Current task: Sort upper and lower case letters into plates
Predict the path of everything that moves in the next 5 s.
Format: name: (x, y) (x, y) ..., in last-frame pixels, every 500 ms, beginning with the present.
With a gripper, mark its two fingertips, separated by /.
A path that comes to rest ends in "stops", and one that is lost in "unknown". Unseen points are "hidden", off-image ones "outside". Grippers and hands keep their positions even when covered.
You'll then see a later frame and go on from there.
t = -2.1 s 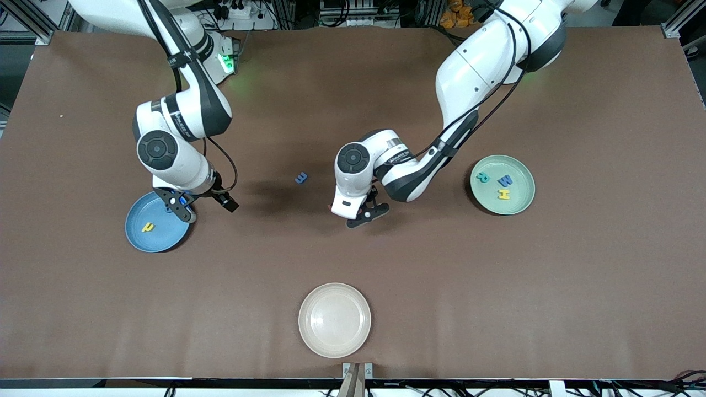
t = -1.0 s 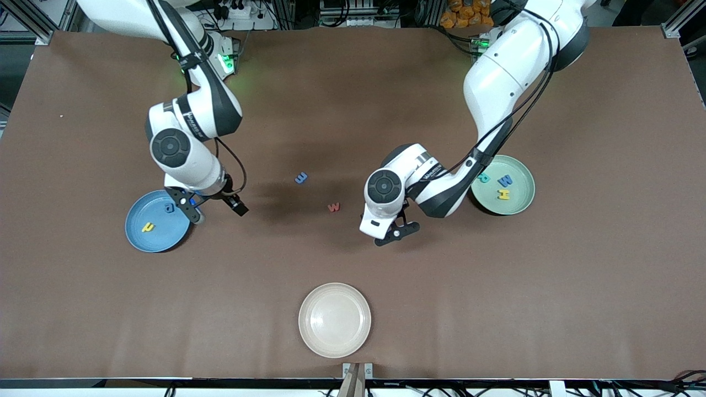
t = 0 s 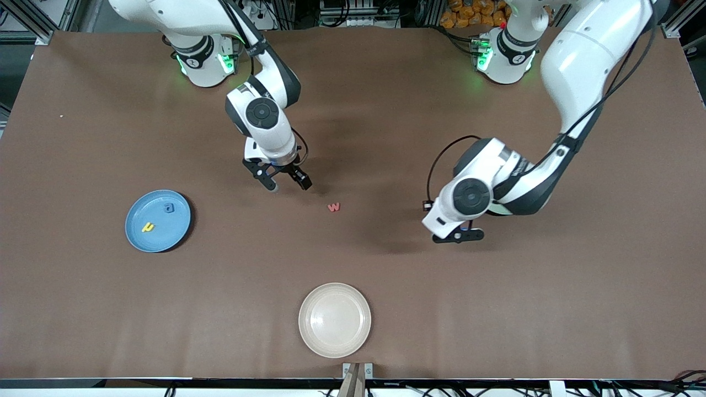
robot's left gripper: (438, 207)/(450, 206) (475, 198)/(487, 199) (485, 186)/(496, 187) (482, 182)/(493, 184) (483, 187)/(509, 190) (508, 206)/(545, 207) (531, 203)/(574, 204) (554, 186)/(602, 186) (588, 179)/(636, 178) (617, 177)/(664, 180) (609, 177)/(656, 180)
robot's right gripper: (285, 168)/(304, 187) (295, 167)/(314, 183) (294, 168)/(312, 184) (298, 174)/(309, 184) (298, 179)/(304, 184) (253, 202)/(259, 208) (188, 220)/(194, 226) (151, 218)/(158, 227) (166, 214)/(186, 237) (203, 218)/(220, 241) (243, 221)/(255, 247)

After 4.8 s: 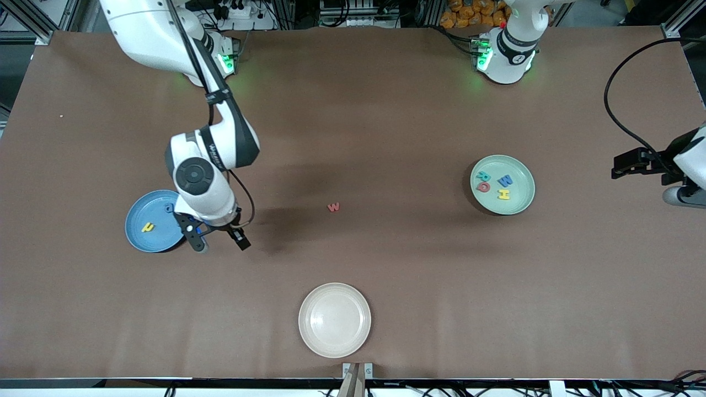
red letter w: (333, 207) (333, 207) (333, 207) hidden hidden hidden (333, 207) (329, 210) (312, 221) hidden hidden
robot's left gripper: (615, 176)/(662, 180) (606, 178)/(652, 179) (608, 192)/(655, 190) (606, 185)/(655, 184) (605, 184)/(654, 182) (601, 175)/(650, 173) (595, 164)/(640, 162) (593, 157)/(638, 155) stops
robot's right gripper: (227, 218)/(243, 243) (265, 218)/(273, 246) (309, 206)/(317, 233) (326, 197)/(333, 223) (326, 199)/(333, 224) (331, 196)/(338, 222) (336, 201)/(340, 216) (337, 205)/(340, 213) (308, 217)/(310, 225) (251, 229)/(254, 237) (185, 228)/(190, 236)

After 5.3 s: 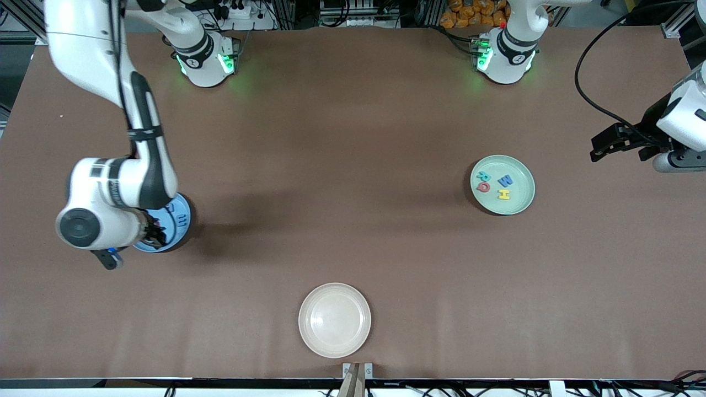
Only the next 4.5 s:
robot's right gripper: (157, 222)/(162, 229) (144, 209)/(158, 226) (131, 204)/(153, 227) (112, 201)/(137, 221) (110, 197)/(135, 214) (120, 190)/(147, 203) (98, 188)/(128, 198) (72, 181)/(106, 190) (52, 164)/(90, 173) (40, 164)/(82, 172)

